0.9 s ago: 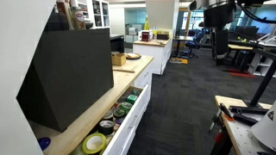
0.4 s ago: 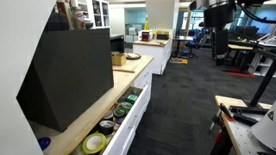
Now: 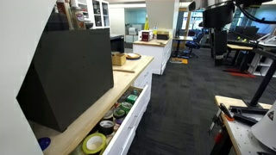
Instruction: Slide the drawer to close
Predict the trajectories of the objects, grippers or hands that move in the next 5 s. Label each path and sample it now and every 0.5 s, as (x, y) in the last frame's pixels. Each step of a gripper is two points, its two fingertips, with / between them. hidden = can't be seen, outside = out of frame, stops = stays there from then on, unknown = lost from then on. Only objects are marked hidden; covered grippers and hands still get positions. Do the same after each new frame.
gripper: (213, 57)/(217, 65) (195, 66)/(198, 75) (179, 80)/(181, 91) (178, 83)/(179, 94) (176, 91)/(176, 103) (169, 102)/(168, 114) (158, 109)/(155, 120) (152, 110)/(149, 121) (151, 110)/(147, 121) (149, 112)/(145, 123) (143, 110)/(137, 120)

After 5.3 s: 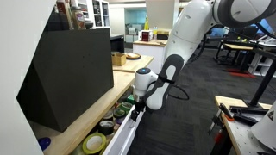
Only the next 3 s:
white drawer with tape rolls: (119, 122) (119, 122) (115, 122) (111, 121) (106, 120) (103, 119) (103, 119)
gripper: (141, 111)/(135, 120) (138, 113)/(132, 122) (135, 112)/(129, 121) (128, 109)/(122, 118) (122, 107)/(116, 115) (121, 108)/(115, 116) (125, 108)/(119, 117)

